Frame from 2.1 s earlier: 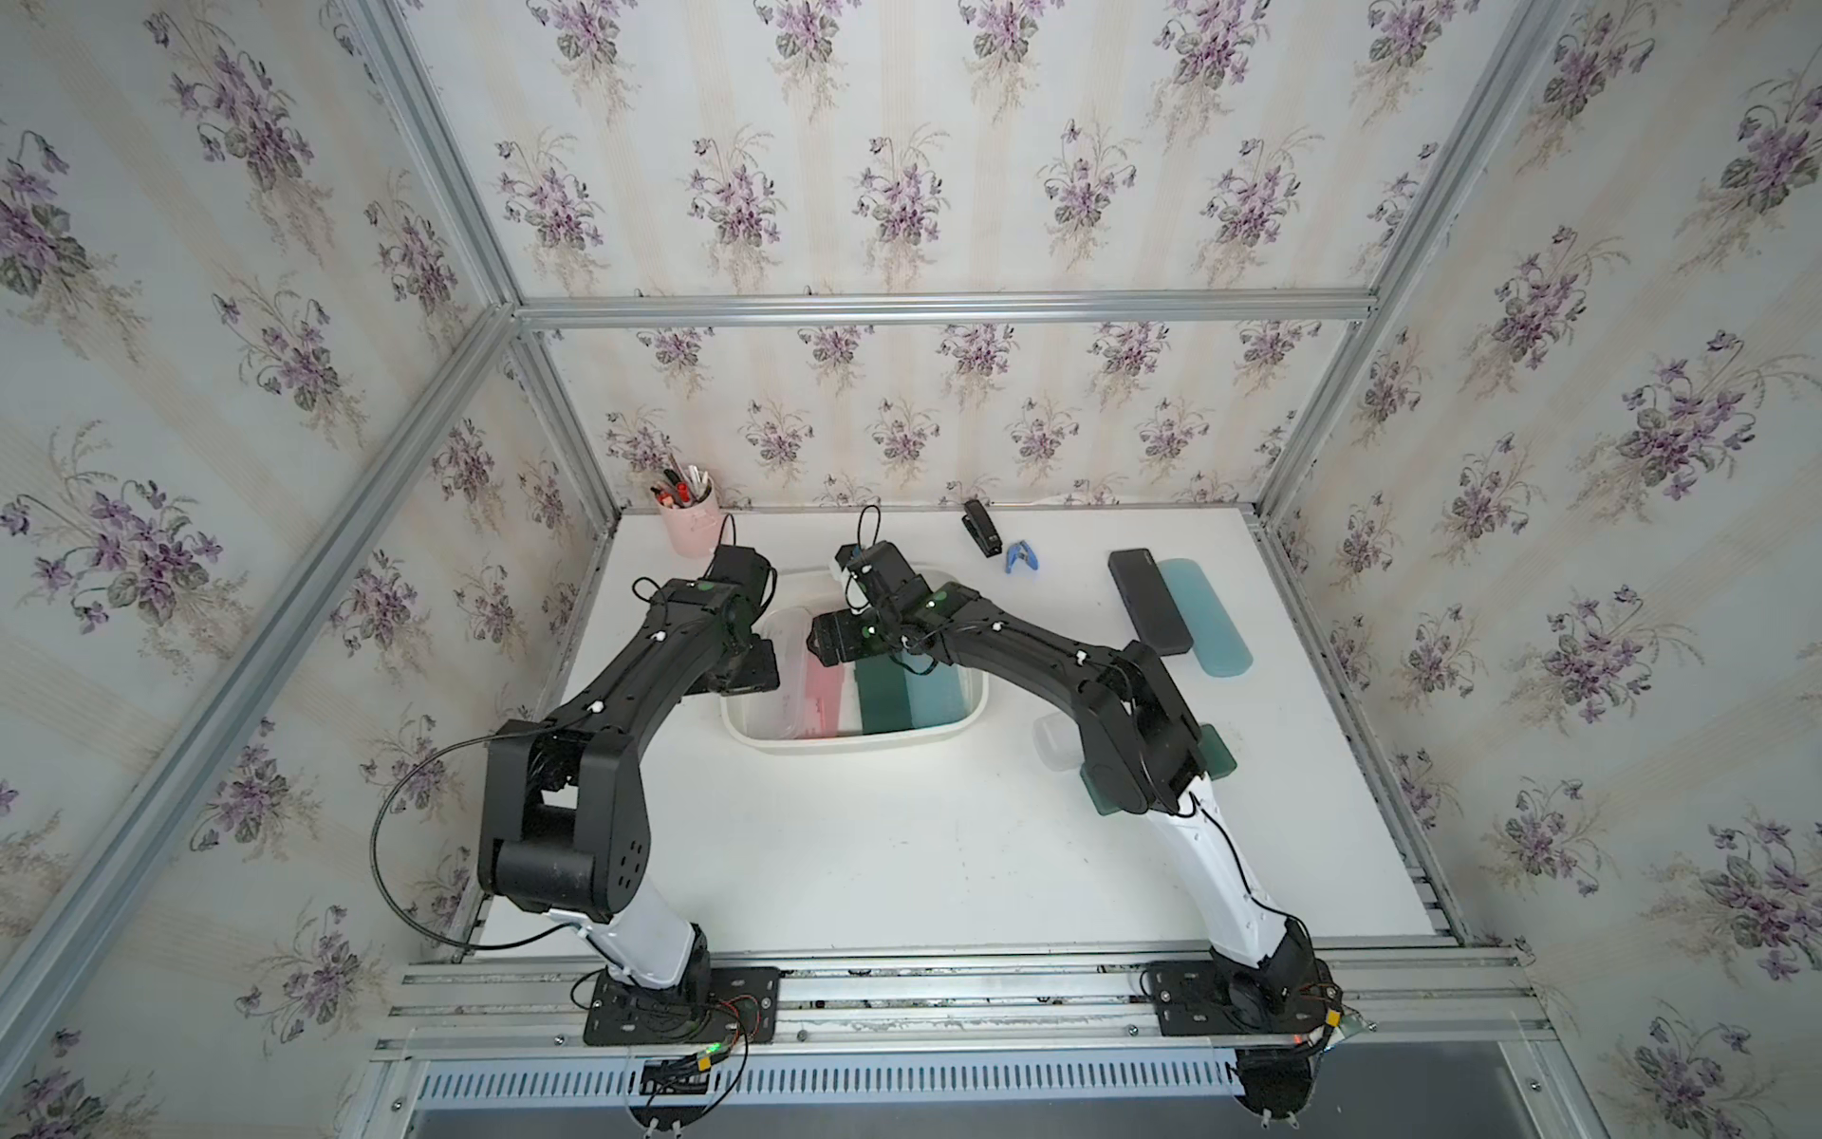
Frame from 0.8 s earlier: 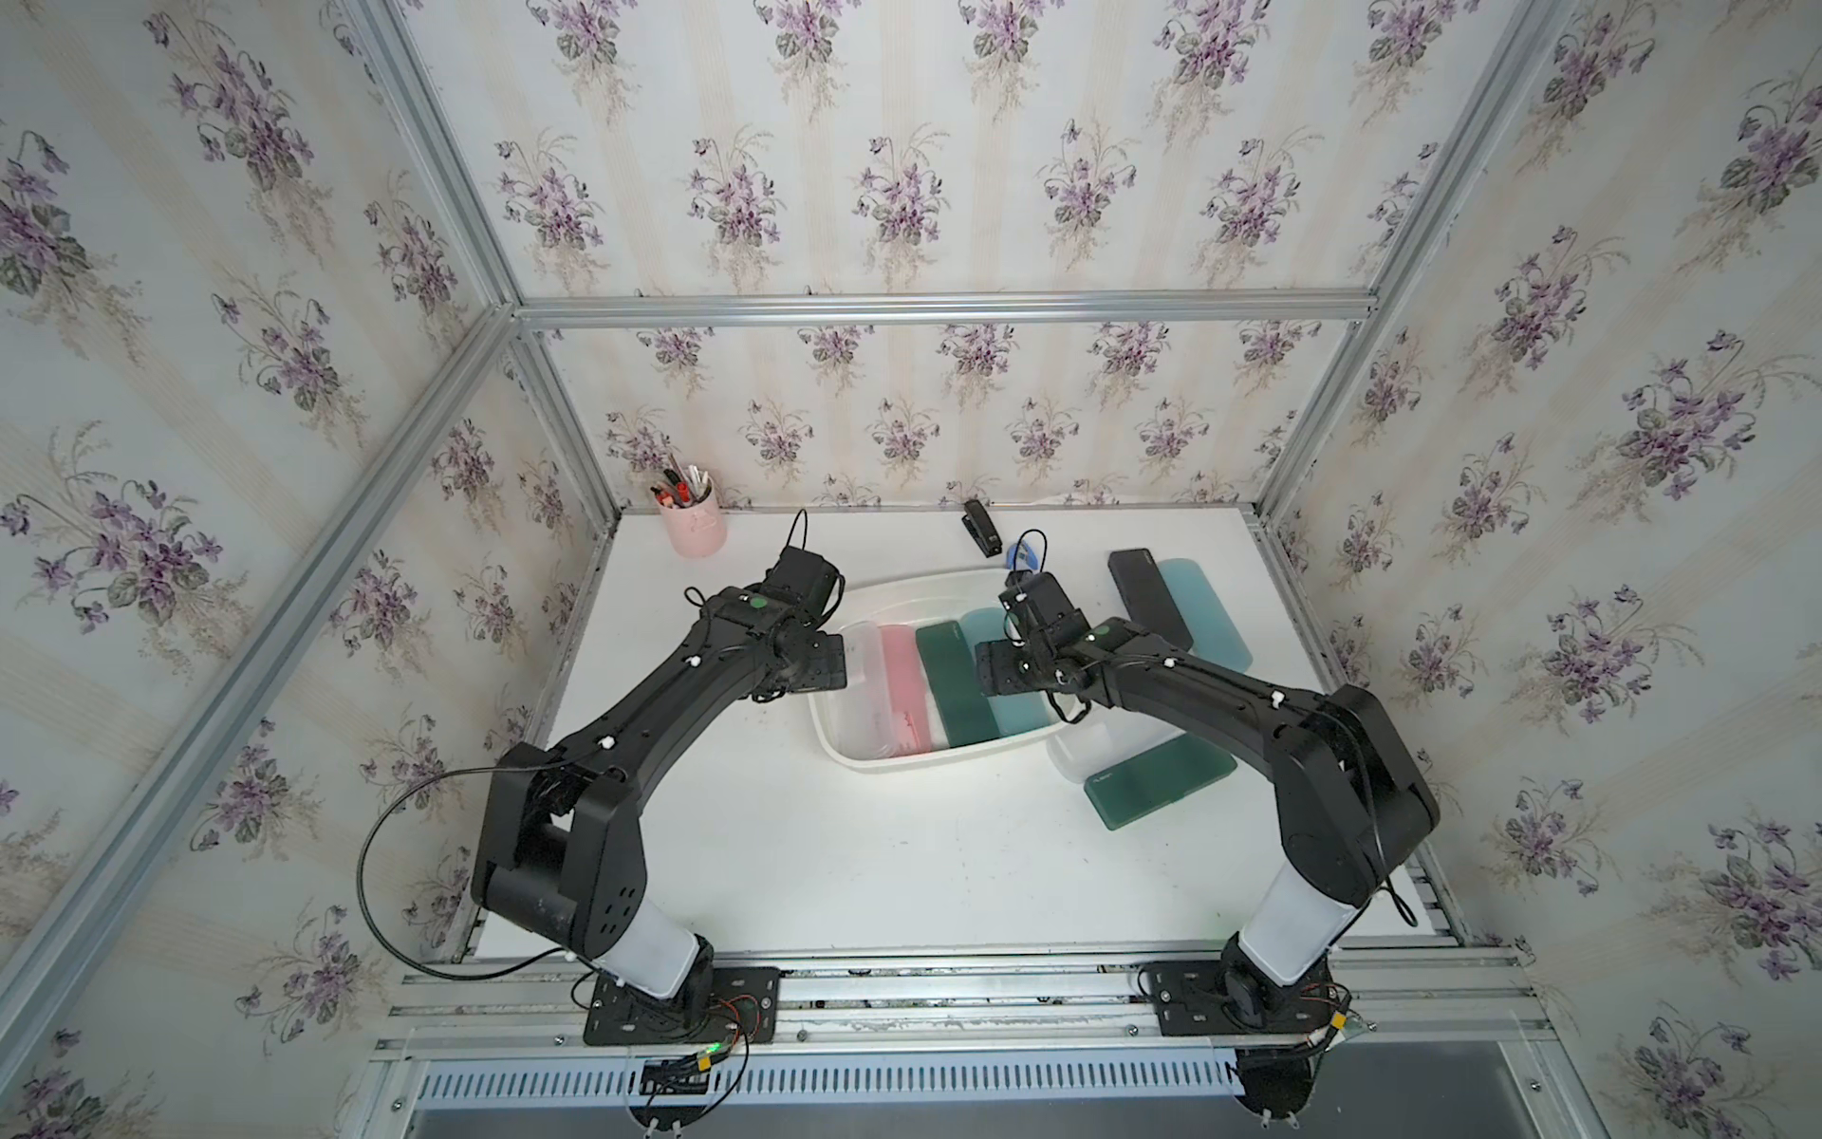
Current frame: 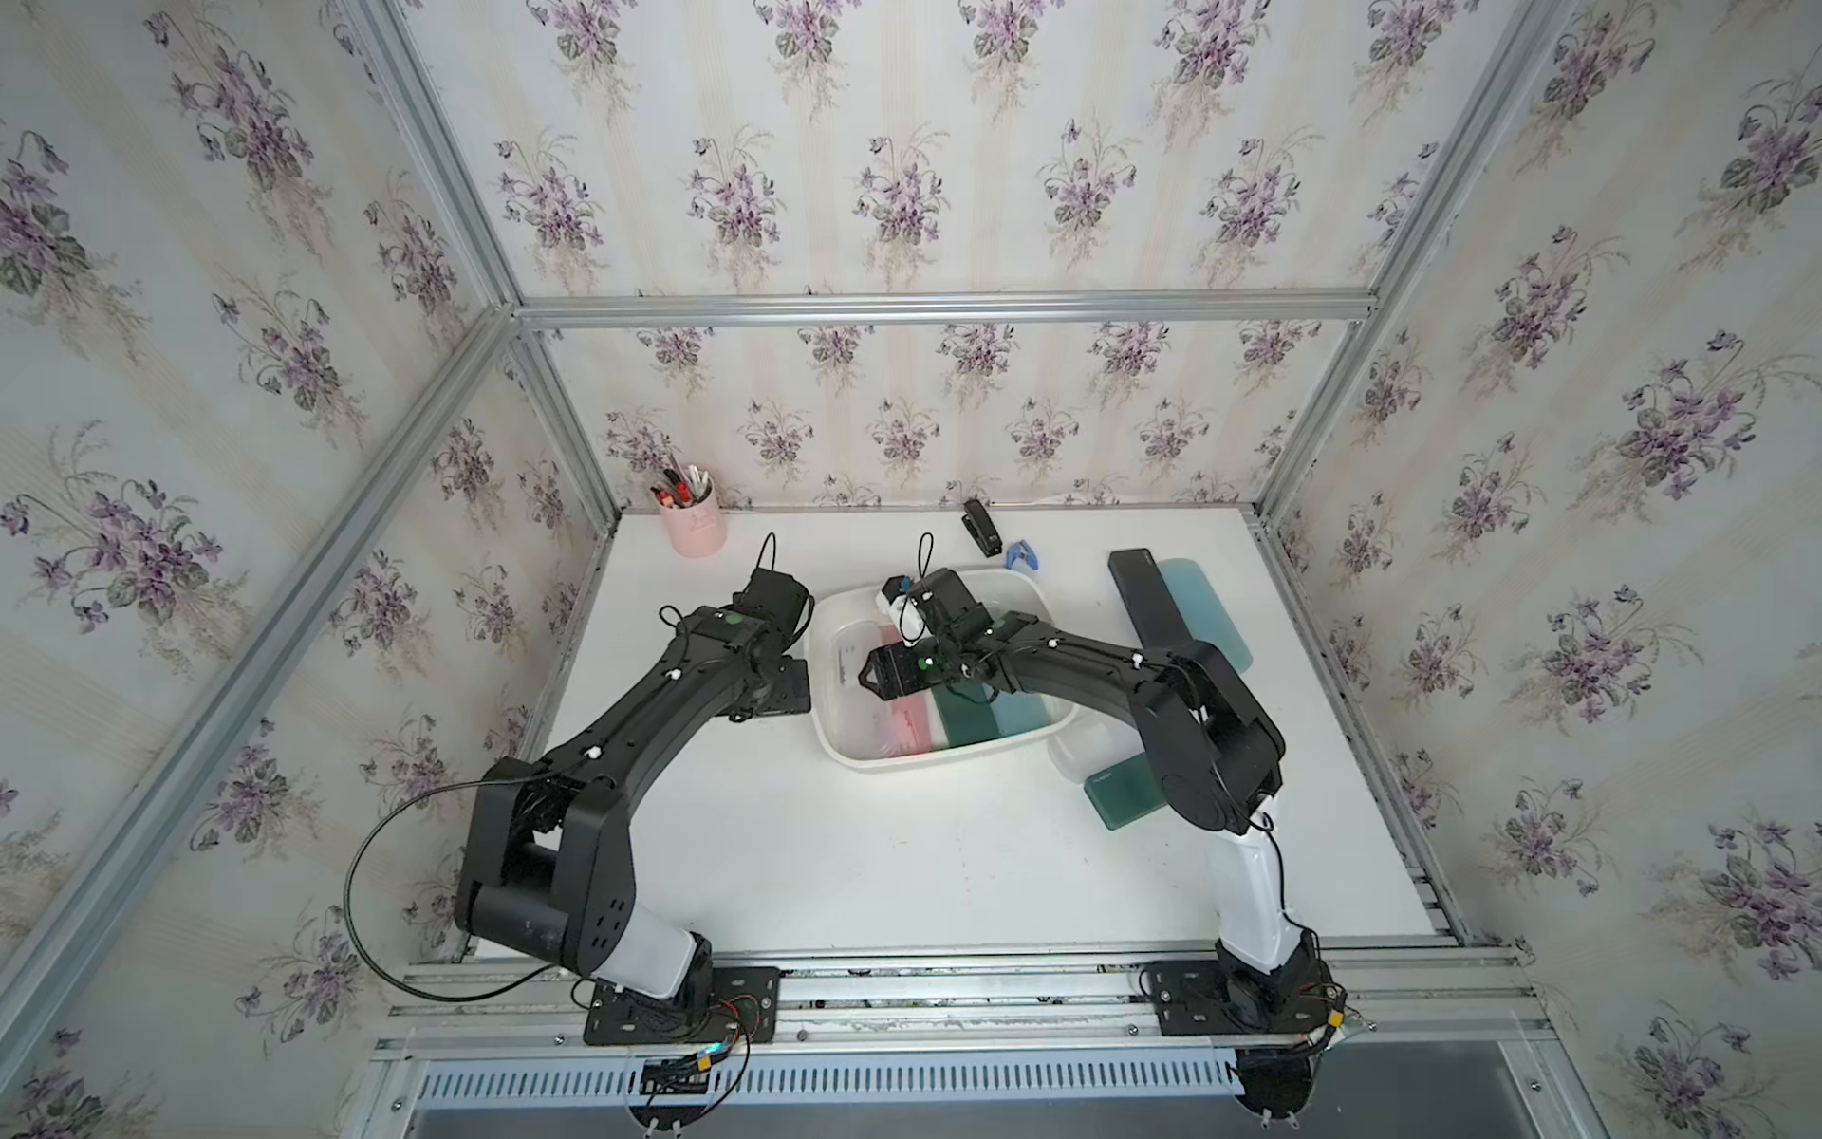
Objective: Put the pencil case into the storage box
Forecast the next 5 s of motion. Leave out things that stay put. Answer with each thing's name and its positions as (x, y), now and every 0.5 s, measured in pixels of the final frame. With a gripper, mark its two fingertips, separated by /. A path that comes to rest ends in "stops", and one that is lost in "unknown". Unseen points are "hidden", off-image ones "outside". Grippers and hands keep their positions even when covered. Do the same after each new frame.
robot's left gripper: (712, 705)/(785, 699) (703, 711)/(777, 704) (697, 712)/(771, 704) (689, 712)/(763, 704) (691, 703)/(765, 696) (693, 704)/(768, 697) (696, 706)/(770, 700) (698, 705)/(772, 699) (739, 684)/(812, 680) (722, 704)/(794, 692) (678, 742)/(750, 720)
robot's right gripper: (861, 680)/(899, 668) (842, 693)/(880, 682) (834, 681)/(873, 670) (880, 688)/(923, 678) (878, 657)/(923, 645) (947, 656)/(994, 643) (981, 649)/(1029, 637) (977, 667)/(1023, 656) (929, 646)/(974, 636) (859, 670)/(897, 660) (835, 686)/(869, 678)

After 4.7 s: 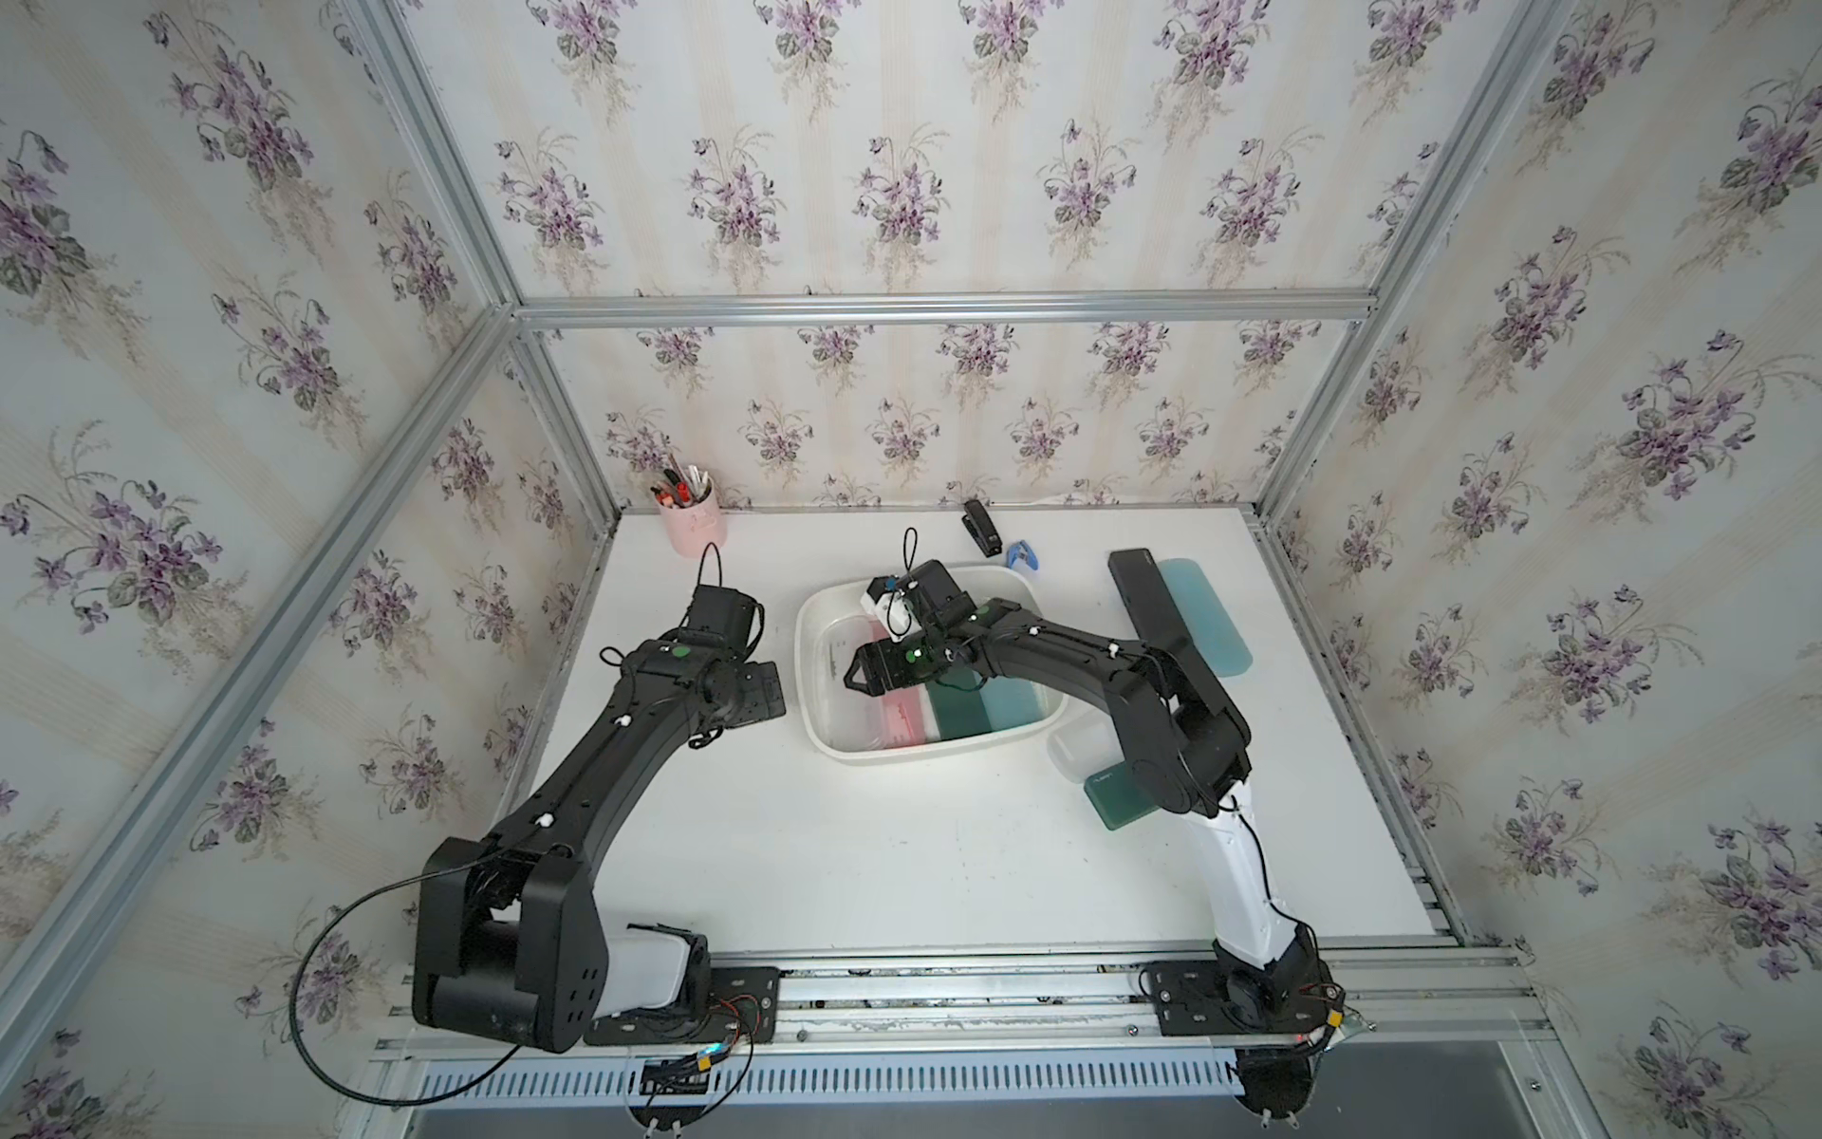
white storage box: (931, 663) (914, 666) (910, 666) (906, 665) (902, 663) stops
clear pencil case: (851, 683) (837, 686) (836, 686) (832, 684) (828, 681) (828, 681) (828, 681) (826, 681) (826, 681) (818, 690) (815, 696)
light blue pencil case: (999, 666) (988, 669) (984, 669) (979, 668) (974, 666) (974, 666) (974, 666) (971, 666) stops
robot's right gripper: (847, 682)/(884, 672) (828, 687)/(861, 680) (836, 669)/(871, 661) (823, 676)/(855, 669) (815, 672)/(844, 665) (838, 665)/(872, 659) (825, 657)/(857, 650) (816, 675)/(846, 669) (815, 672)/(846, 666) (804, 680)/(833, 675) (798, 680)/(827, 675)

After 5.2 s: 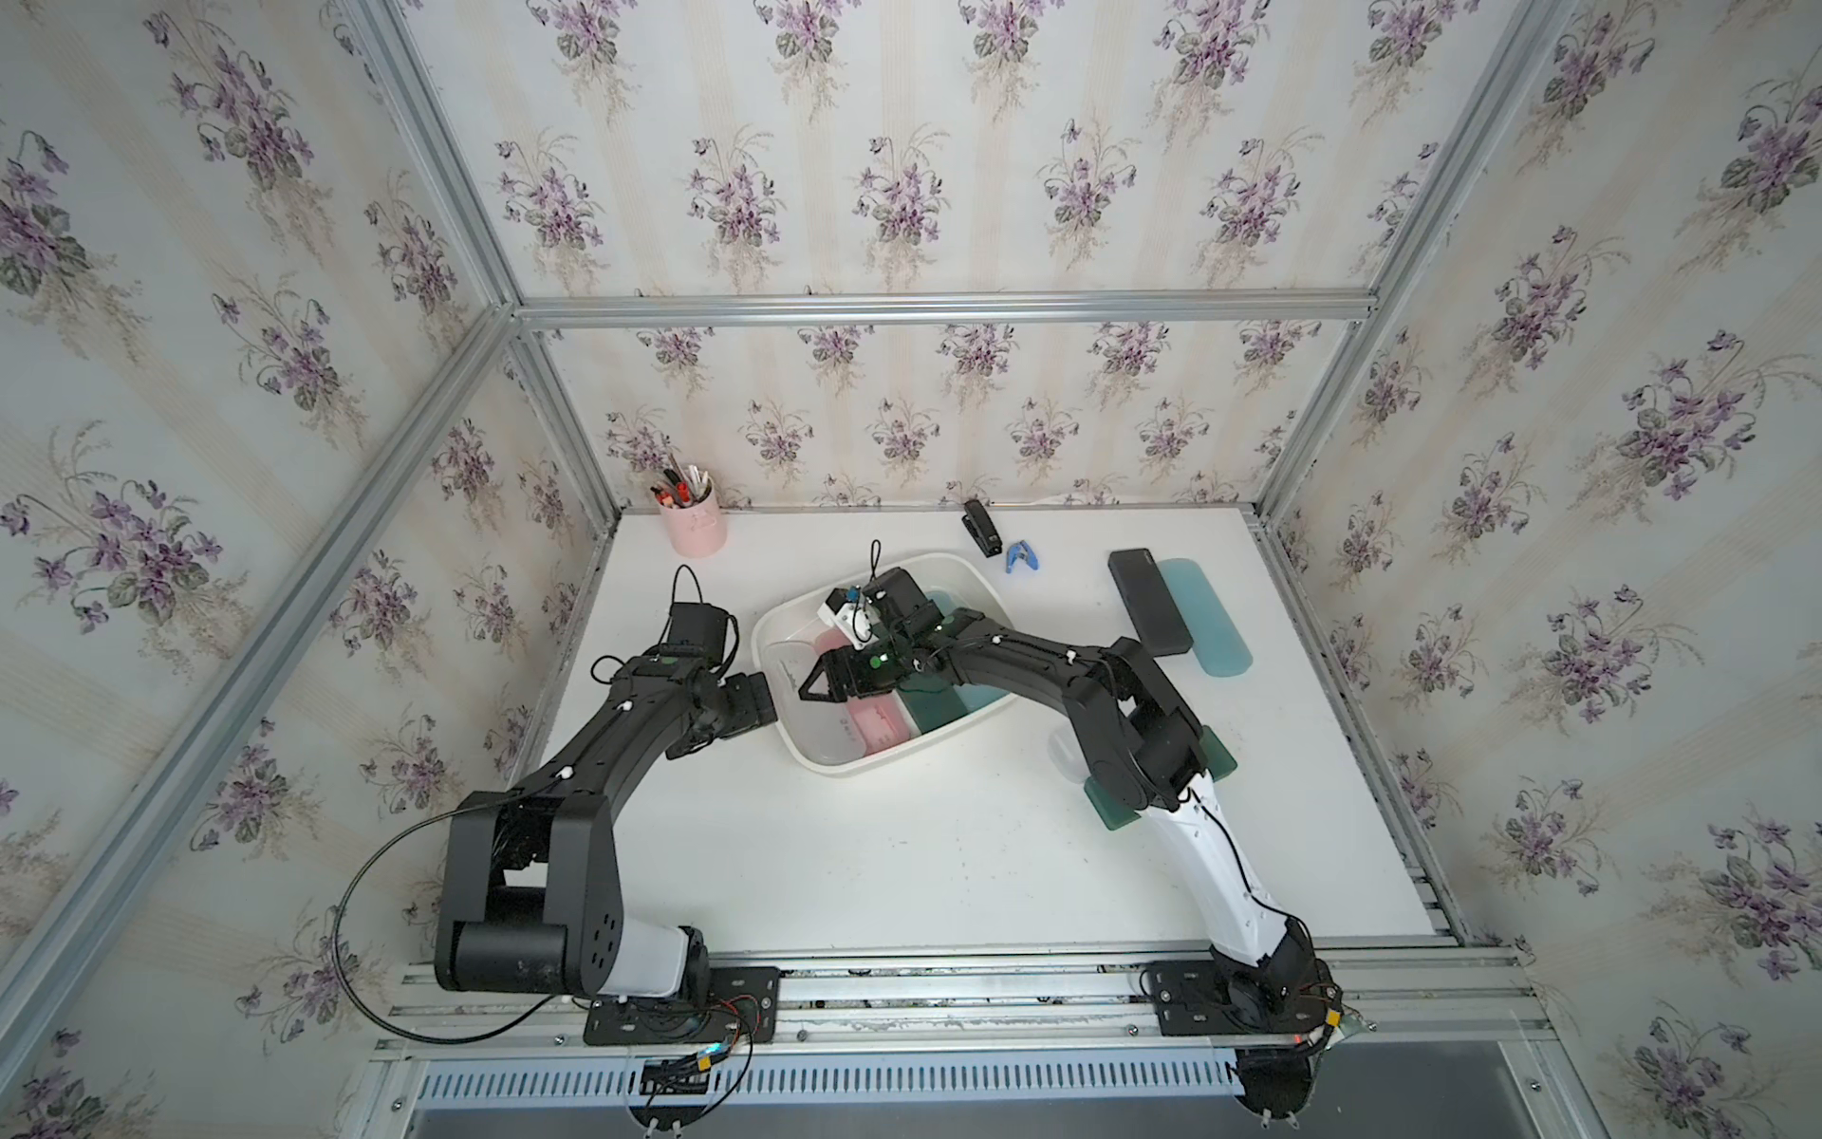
dark green pencil case: (920, 672) (922, 681) (925, 681) (925, 681) (925, 681) (916, 688) (913, 692) (935, 678) (962, 661) stops
robot's left gripper: (700, 735)/(766, 711) (699, 736)/(765, 712) (698, 730)/(765, 706) (692, 723)/(760, 700) (702, 720)/(769, 698) (719, 712)/(784, 689) (742, 700)/(806, 681) (761, 651)/(823, 637) (781, 591)/(841, 588) (806, 556)/(866, 560) (792, 612)/(857, 618)
robot's right gripper: (800, 696)/(829, 691) (799, 702)/(826, 698) (807, 683)/(846, 673) (817, 673)/(856, 661) (823, 710)/(855, 695) (815, 728)/(838, 714) (818, 720)/(844, 707) (888, 679)/(924, 669) (892, 634)/(928, 627) (955, 626)/(995, 620) (956, 643)/(997, 635)

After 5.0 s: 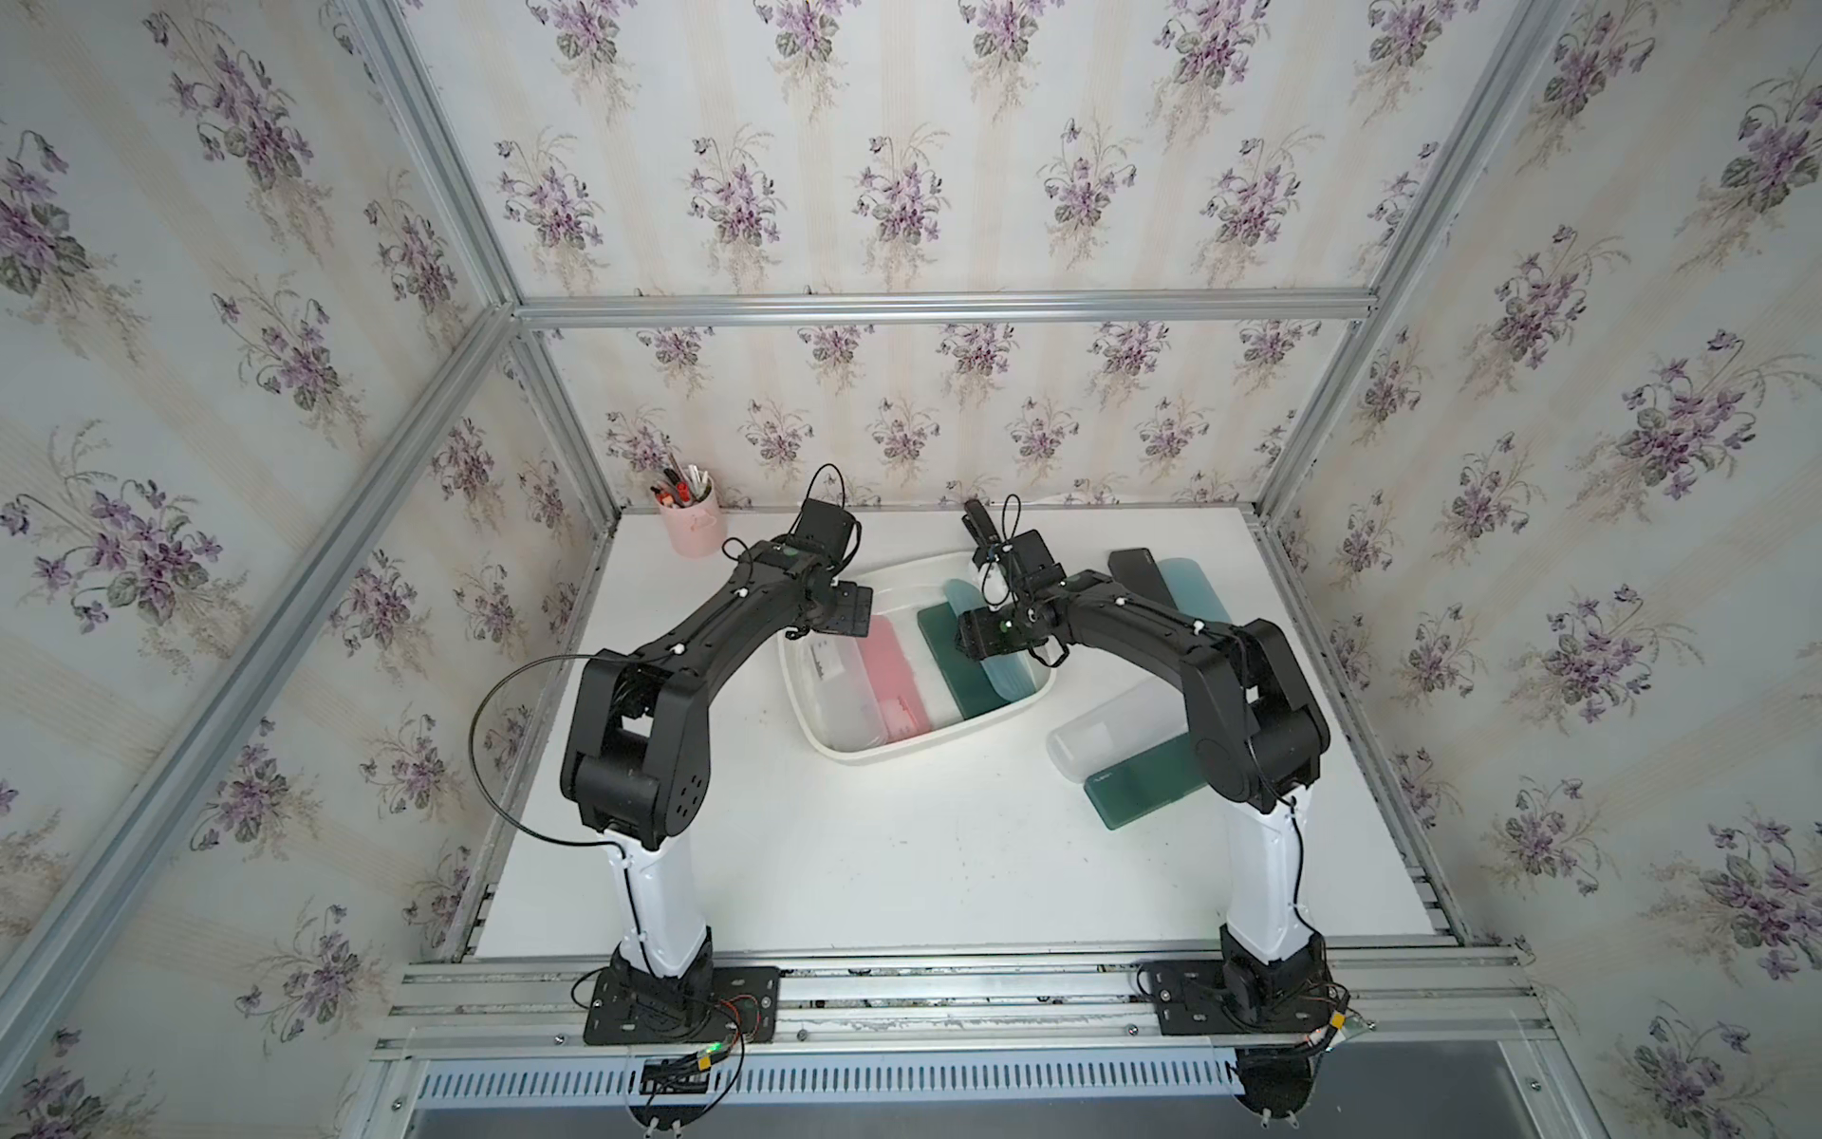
light blue pencil case: (988, 641) (985, 641) (994, 635) (1005, 626) (1001, 619) (998, 612) (964, 619) (943, 641) (934, 643) (928, 644) (934, 661)
robot's left gripper: (792, 612)/(857, 618) (783, 630)/(849, 636) (778, 638)/(845, 644) (777, 642)/(844, 648) (776, 643)/(843, 649) (775, 643)/(842, 648) (770, 647)/(838, 652) stops
robot's right gripper: (957, 643)/(997, 635) (963, 641)/(993, 634) (975, 629)/(1006, 621) (991, 625)/(1023, 615) (995, 635)/(1021, 627) (998, 612)/(1010, 608) (943, 625)/(953, 623) (935, 649)/(947, 648) (931, 644)/(940, 644) (921, 651)/(934, 652) (941, 627)/(977, 623)

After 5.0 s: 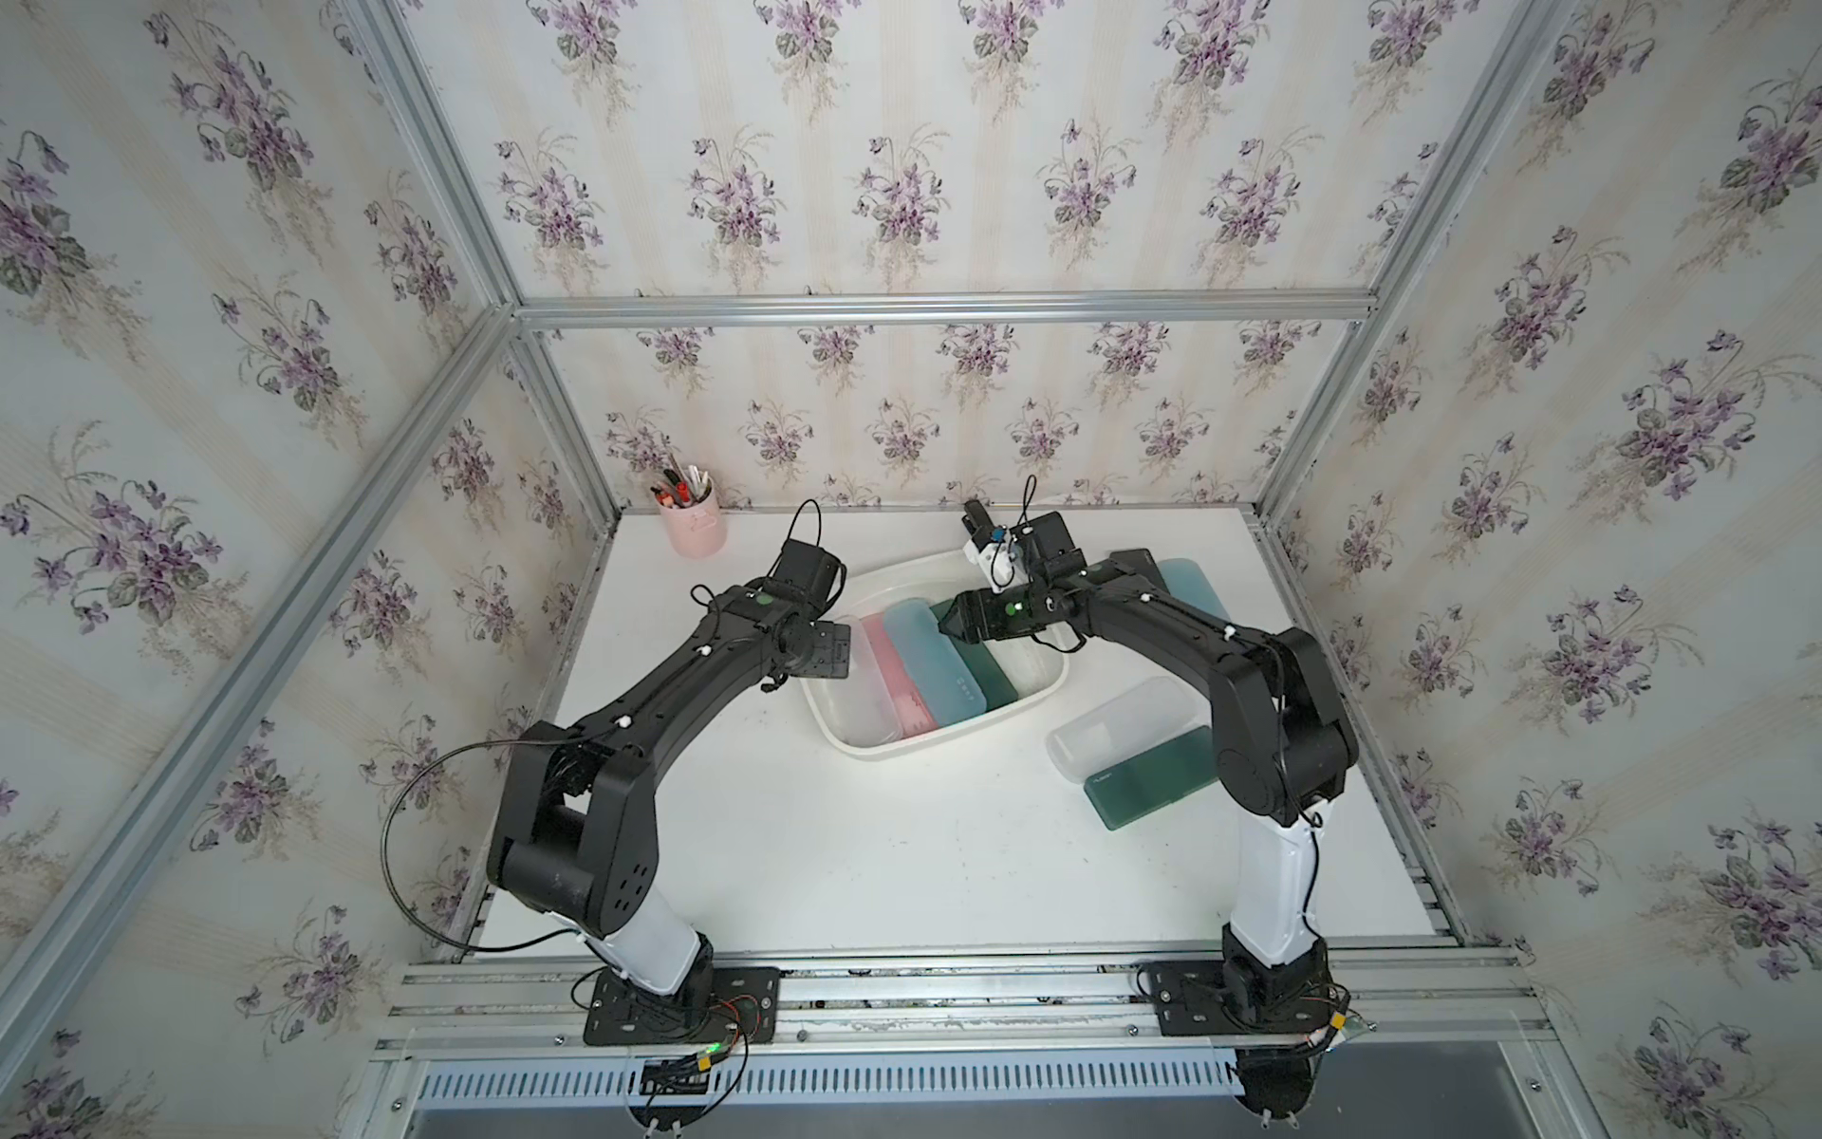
robot's left gripper: (762, 653)/(832, 656) (718, 662)/(795, 657) (708, 684)/(784, 679) (705, 689)/(781, 683) (706, 688)/(782, 683) (706, 687)/(782, 683) (708, 680)/(784, 674) (760, 702)/(830, 696) (786, 671)/(853, 663) (801, 631)/(865, 627) (771, 617)/(842, 611)
robot's right gripper: (941, 627)/(977, 624) (877, 663)/(890, 658) (865, 681)/(876, 677) (872, 675)/(884, 669) (881, 673)/(894, 668) (868, 690)/(885, 681) (863, 647)/(896, 630) (996, 603)/(1033, 598) (1006, 628)/(1041, 624) (1012, 649)/(1049, 648) (1061, 586)/(1124, 588)

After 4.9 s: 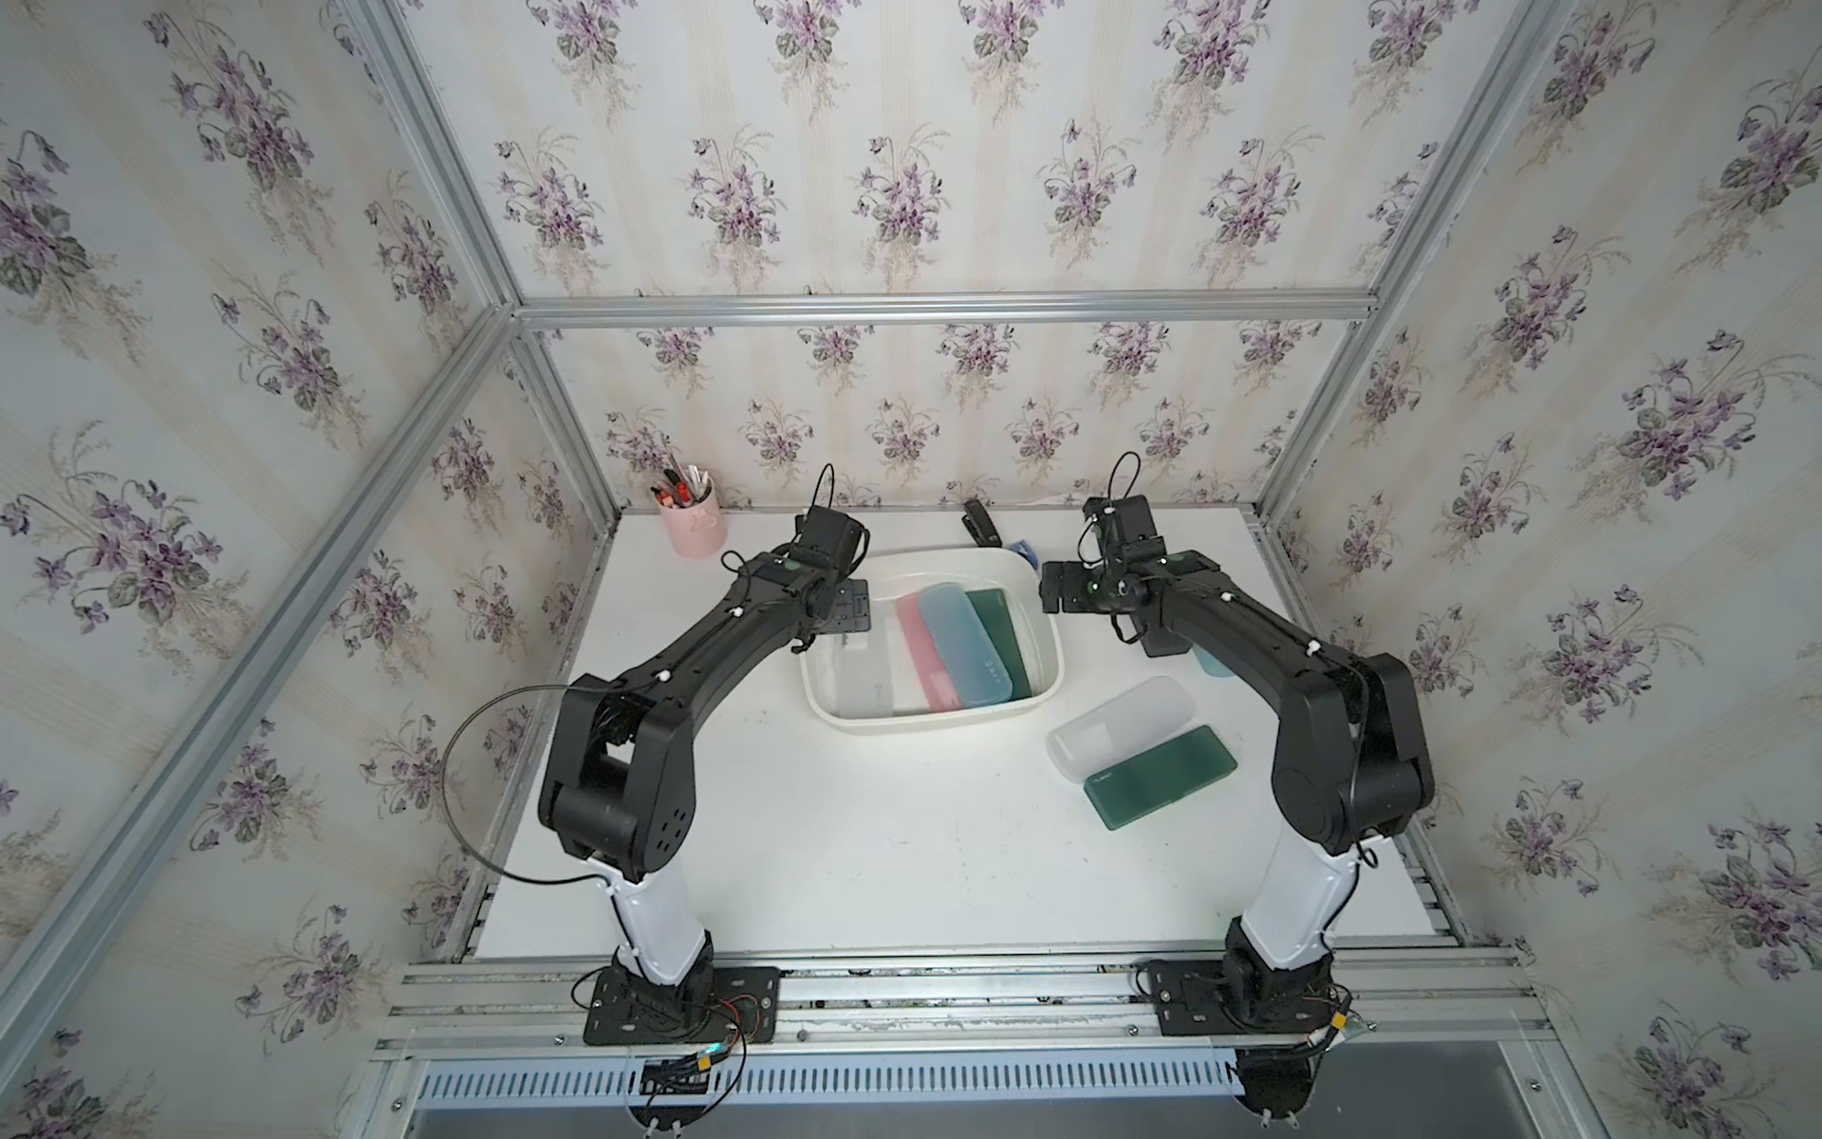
black pencil case: (1150, 601) (1150, 601) (1147, 604) (1127, 592) (1130, 601) (1013, 619) (897, 638) stops
robot's left gripper: (780, 614)/(849, 610) (750, 649)/(822, 644) (744, 668)/(815, 664) (741, 672)/(812, 667) (736, 675)/(807, 670) (727, 679)/(799, 672) (709, 692)/(783, 683) (697, 698)/(771, 686) (694, 699)/(768, 687) (704, 697)/(778, 685) (711, 697)/(783, 685)
robot's right gripper: (1041, 590)/(1102, 591) (1094, 586)/(1155, 587) (1116, 607)/(1173, 607) (1106, 605)/(1145, 607) (1104, 608)/(1148, 611) (939, 599)/(982, 594) (876, 647)/(921, 641) (874, 657)/(926, 652) (987, 623)/(1052, 624) (1150, 598)/(1217, 606) (1178, 606)/(1241, 606)

